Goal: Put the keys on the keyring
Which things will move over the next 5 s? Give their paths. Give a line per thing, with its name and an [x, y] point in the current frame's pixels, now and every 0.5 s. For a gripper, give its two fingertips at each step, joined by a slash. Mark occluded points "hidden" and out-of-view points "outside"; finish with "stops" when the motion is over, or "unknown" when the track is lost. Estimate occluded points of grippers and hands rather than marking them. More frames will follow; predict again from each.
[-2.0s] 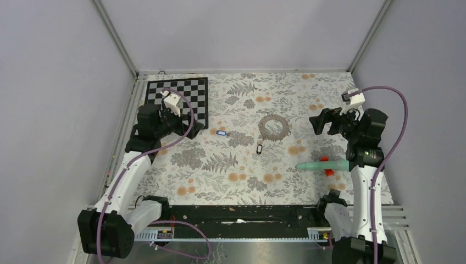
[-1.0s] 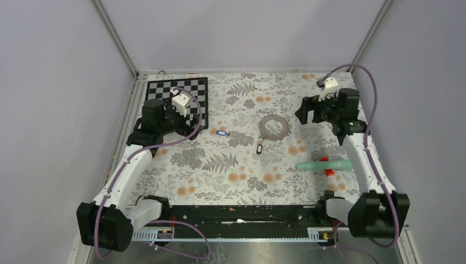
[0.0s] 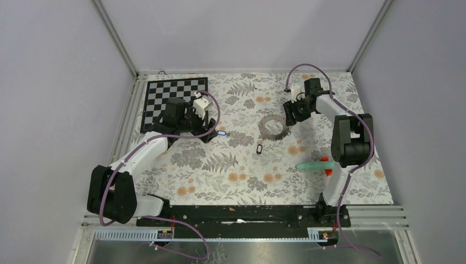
large flat metal keyring: [274, 127] [274, 127] [274, 127] [274, 127] [274, 126] [271, 124] [259, 123] [256, 132] [255, 138] [257, 146] [257, 150]
robot's left gripper: [204, 121]/[218, 134] [205, 121]/[219, 134] [206, 122]/[219, 135] [206, 123]/[219, 135] [206, 122]/[219, 136] [223, 108]/[234, 122] [251, 114]/[255, 123] [258, 117]/[261, 126] [257, 117]/[257, 128] [259, 123]/[258, 131] [263, 129]/[262, 135]
robot's right gripper: [287, 125]/[295, 121] [287, 125]/[293, 122] [288, 126]/[293, 123] [289, 128]/[292, 127] [291, 126]/[291, 126] [281, 114]/[281, 114] [270, 114]/[270, 114] [267, 123]/[267, 123] [265, 127]/[265, 127] [264, 136]/[264, 136] [264, 137]/[264, 137]

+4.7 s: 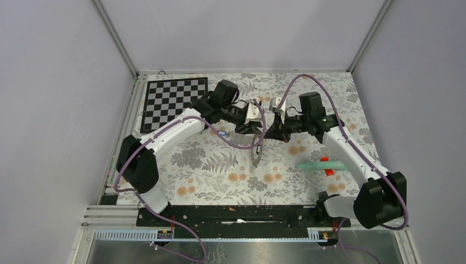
large flat metal keyring: [257, 150] [258, 150] [258, 150] [258, 151] [259, 151] [257, 145] [258, 145] [261, 156] [254, 156] [250, 155] [250, 157]
robot's left gripper: [262, 127]/[261, 133] [263, 130]/[262, 135] [262, 134]/[261, 136] [262, 133]/[262, 136] [263, 135]/[263, 135] [258, 137]/[258, 137] [258, 134]/[258, 134] [258, 145]/[258, 145] [255, 149]/[255, 149] [247, 150]/[247, 150] [246, 150]/[246, 150]
robot's right gripper: [264, 136]/[264, 136] [264, 136]/[264, 136] [264, 137]/[264, 137] [264, 137]/[264, 137] [264, 137]/[264, 137] [266, 139]/[266, 138] [265, 142]/[267, 134] [263, 142]/[264, 134] [263, 148]/[263, 142] stops

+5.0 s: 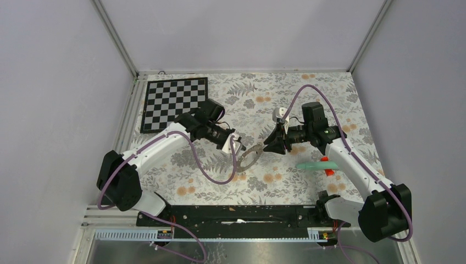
robot's left gripper: [245, 150]/[245, 150] [250, 145]/[249, 145] [253, 143]/[253, 143] [253, 143]/[253, 143] [244, 129]/[242, 142] [247, 138]/[245, 147] [255, 137]/[255, 141] [257, 141]/[257, 141] [246, 151]/[246, 151] [243, 155]/[243, 155] [251, 149]/[251, 149]
robot's right gripper: [263, 149]/[264, 143] [263, 150]/[263, 144] [258, 147]/[258, 143] [255, 144]/[255, 143] [255, 143]/[255, 143] [255, 141]/[255, 141] [256, 141]/[256, 141] [257, 141]/[257, 141] [260, 148]/[262, 137] [260, 151]/[261, 141] [259, 153]/[260, 142]

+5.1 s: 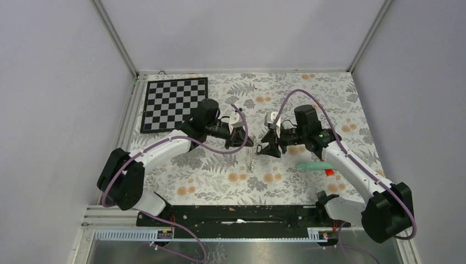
robot's left gripper: [253, 145]/[253, 145] [256, 142]/[256, 142] [258, 139]/[258, 140] [258, 139]/[258, 139] [258, 139]/[258, 139] [257, 137]/[257, 139] [254, 135]/[253, 143] [256, 142]/[255, 147] [257, 144]/[257, 145] [256, 139]/[256, 139] [254, 141]/[254, 141]
robot's right gripper: [260, 152]/[261, 142] [260, 151]/[261, 141] [259, 150]/[260, 142] [260, 147]/[261, 143] stops

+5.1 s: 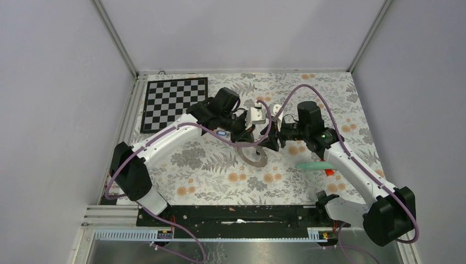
large flat metal keyring: [252, 152] [256, 152] [254, 153] [253, 156] [251, 151] [250, 135] [254, 137] [254, 131] [253, 135] [249, 147] [249, 151]
robot's left gripper: [254, 142]/[254, 142] [252, 148]/[252, 148] [254, 144]/[254, 144] [255, 145]/[255, 145] [252, 135]/[252, 139] [246, 124]/[247, 130] [250, 122]/[250, 128] [253, 127]/[253, 127] [253, 127]/[253, 127] [254, 134]/[254, 134] [252, 137]/[252, 137]
robot's right gripper: [258, 144]/[260, 134] [259, 143]/[260, 135] [256, 145]/[256, 138] [256, 143]/[256, 141] [255, 139]/[255, 139] [254, 122]/[254, 122] [254, 123]/[254, 123] [255, 124]/[255, 124] [255, 125]/[255, 125] [257, 135]/[259, 127] [257, 138]/[258, 130]

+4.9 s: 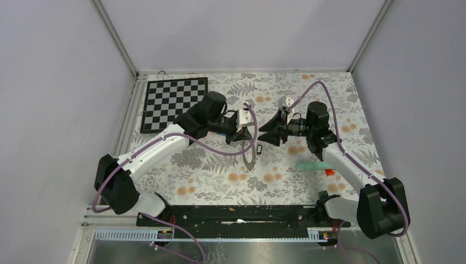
large flat metal keyring: [249, 152] [252, 146] [255, 146] [255, 143] [253, 140] [252, 137] [254, 139] [251, 143] [248, 144] [237, 144] [229, 145]
robot's left gripper: [252, 138]/[252, 138] [253, 138]/[253, 138] [254, 137]/[254, 137] [253, 131]/[253, 134] [251, 121]/[250, 128] [251, 123]/[251, 129] [253, 127]/[253, 129] [254, 128]/[254, 128] [251, 129]/[251, 129] [235, 131]/[235, 132] [230, 140]/[230, 140]
robot's right gripper: [257, 138]/[259, 130] [255, 138]/[256, 133] [255, 138]/[255, 136] [255, 134]/[255, 134] [254, 126]/[254, 126] [254, 126]/[254, 126] [254, 127]/[254, 127] [254, 127]/[254, 127] [256, 131]/[259, 121] [263, 134]/[270, 123] [262, 143]/[269, 137]

